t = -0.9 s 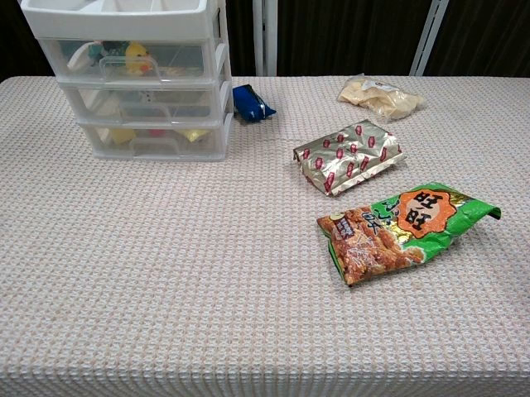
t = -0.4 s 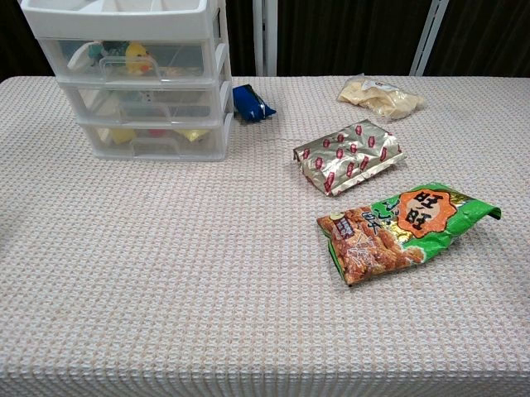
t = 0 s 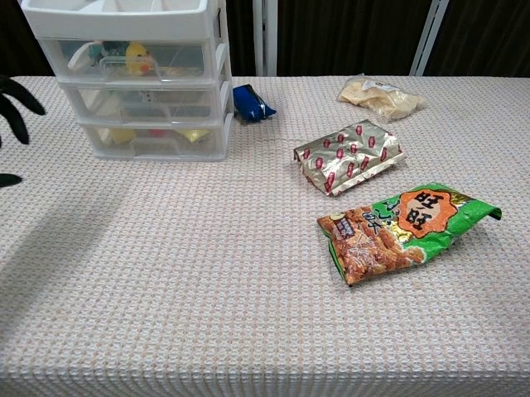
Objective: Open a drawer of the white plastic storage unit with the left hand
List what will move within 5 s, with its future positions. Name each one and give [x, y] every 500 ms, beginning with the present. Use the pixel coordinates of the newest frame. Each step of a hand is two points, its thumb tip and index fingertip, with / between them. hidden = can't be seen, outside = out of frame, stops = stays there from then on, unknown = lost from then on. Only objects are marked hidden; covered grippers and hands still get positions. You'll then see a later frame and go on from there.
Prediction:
clear plastic drawer: [149, 98] [149, 98] [149, 98] [149, 98] [148, 99] [145, 106] [143, 109] [143, 109] [143, 112] [137, 126] [129, 139]
white die with blue dots: [147, 96] [147, 96] [147, 96] [147, 96] [147, 98] [144, 106] [142, 110] [142, 110] [142, 112] [136, 125] [129, 139]
left robot hand: [20, 179]/[43, 112] [139, 154]/[138, 114] [140, 140]/[147, 118] [145, 126]/[153, 111] [152, 124]/[166, 113] [148, 133]/[165, 123] [133, 140]/[153, 125] [101, 143]/[135, 101] [92, 157]/[140, 107] [85, 171]/[139, 140] [66, 188]/[131, 158]

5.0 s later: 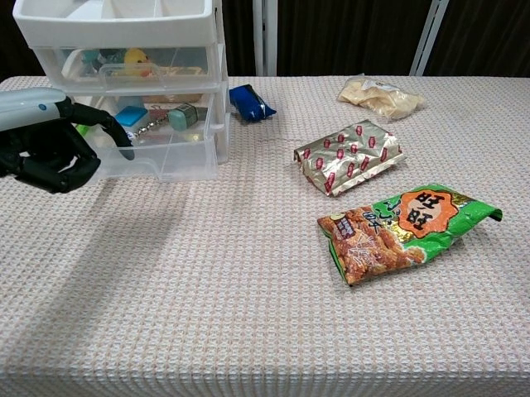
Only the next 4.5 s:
white die with blue dots: [129, 139] [130, 142] [130, 142] [130, 142] [130, 142] [132, 142] [137, 105] [218, 202] [235, 254] [236, 256]
left robot hand: [66, 188]/[131, 158] [47, 186]/[141, 124] [89, 155]/[144, 108] [111, 160]/[152, 122] [118, 156]/[143, 134] [127, 149]/[139, 138] [133, 113]/[143, 98] [211, 211]/[228, 197] [205, 251]/[276, 213] outside

